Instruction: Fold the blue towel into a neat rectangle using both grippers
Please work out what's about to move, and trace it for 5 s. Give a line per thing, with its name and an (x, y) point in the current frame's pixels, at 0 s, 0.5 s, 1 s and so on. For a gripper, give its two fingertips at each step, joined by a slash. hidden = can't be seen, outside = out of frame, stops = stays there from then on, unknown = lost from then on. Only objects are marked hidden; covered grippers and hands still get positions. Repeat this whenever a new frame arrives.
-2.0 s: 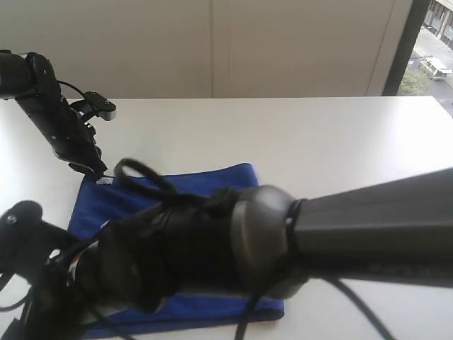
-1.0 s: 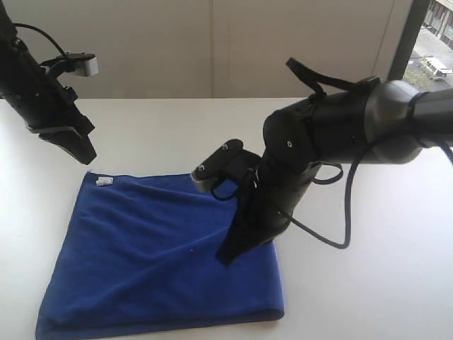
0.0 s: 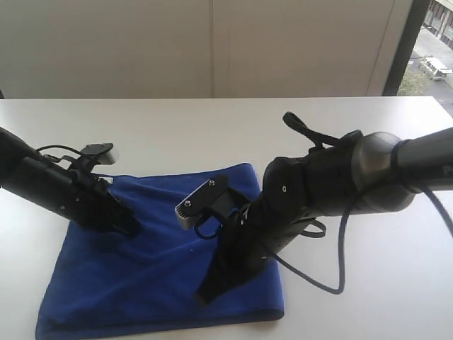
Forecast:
blue towel: (165, 254) (168, 258) (174, 260) (176, 259) (177, 259) (177, 258) (177, 258) (206, 232) (283, 221) (300, 220) (299, 220)
robot's left gripper: (132, 219)/(134, 219) (133, 222)/(135, 222) (139, 192)/(141, 192) (117, 282)/(119, 282) (114, 286)/(116, 286) (123, 201)/(126, 202) outside outside stops
robot's right gripper: (218, 278)/(218, 278) (238, 308)/(239, 308) (233, 279)/(233, 278) (247, 226)/(247, 226) (256, 235)/(256, 235) (250, 198)/(250, 198) (164, 223)/(164, 223) (183, 198)/(183, 198) (301, 181)/(301, 181) (315, 184)/(315, 184) (314, 234)/(314, 234)

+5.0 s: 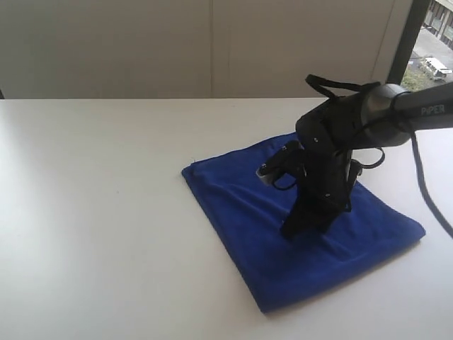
blue towel: (299, 220) (271, 226) (243, 232) (237, 233) (237, 233) (237, 233) (236, 233) (234, 235) (229, 239) (224, 243) (219, 232)
robot's left gripper: outside outside outside (77, 179)/(79, 180) (148, 218)/(148, 220) (151, 231)/(150, 270) (170, 248)/(166, 289) (162, 261)/(158, 304) (160, 263)/(158, 297) (148, 294)/(147, 300) (139, 254)/(138, 261)
robot's right gripper: (314, 234)/(314, 234) (246, 255)/(246, 255) (238, 208)/(238, 207) (300, 190)/(300, 190) (346, 228)/(346, 228) (329, 283)/(331, 227) (323, 317)/(313, 261) (326, 326)/(313, 270) (325, 330)/(313, 281) (327, 314)/(326, 311) (315, 276)/(315, 274)

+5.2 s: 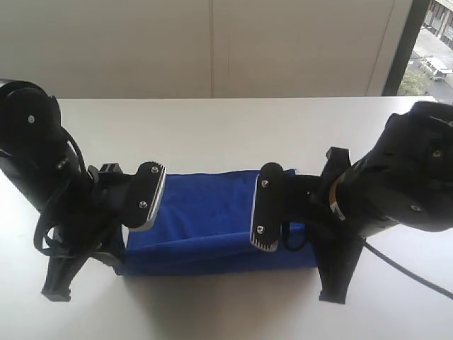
blue towel: (218, 225) (216, 215) (216, 211) (215, 208) (215, 205) (215, 204) (215, 204) stops
robot's left gripper: (135, 235)/(134, 242) (156, 159)/(158, 165) (152, 152)/(153, 157) (148, 153)/(150, 158) (141, 122)/(158, 154) (148, 120)/(150, 121) (159, 153)/(160, 153) (164, 155)/(166, 155) (162, 165)/(164, 165) (159, 162)/(160, 162) (153, 124)/(155, 124)
robot's right gripper: (311, 236)/(312, 234) (301, 195)/(302, 193) (290, 173)/(290, 172) (279, 175)/(279, 174) (279, 178)/(292, 151) (273, 128)/(273, 127) (255, 146)/(256, 146) (265, 165)/(265, 165) (270, 174)/(270, 174) (285, 171)/(285, 171) (284, 172)/(284, 172)

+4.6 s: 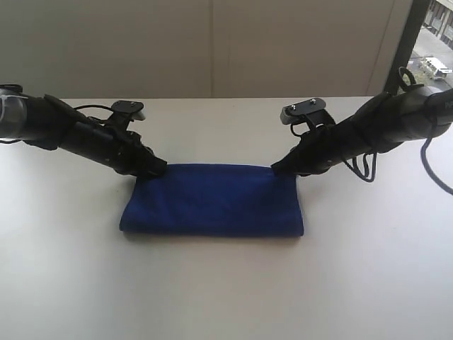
robot's left gripper: (159, 162)/(160, 162) (153, 116)/(155, 116) (155, 157)/(157, 157) (150, 111)/(152, 111) outside outside outside outside outside outside outside
robot's right gripper: (285, 171)/(286, 171) (284, 169)/(284, 169) (273, 158)/(273, 158) (280, 130)/(280, 130) (436, 102)/(436, 102) outside stops

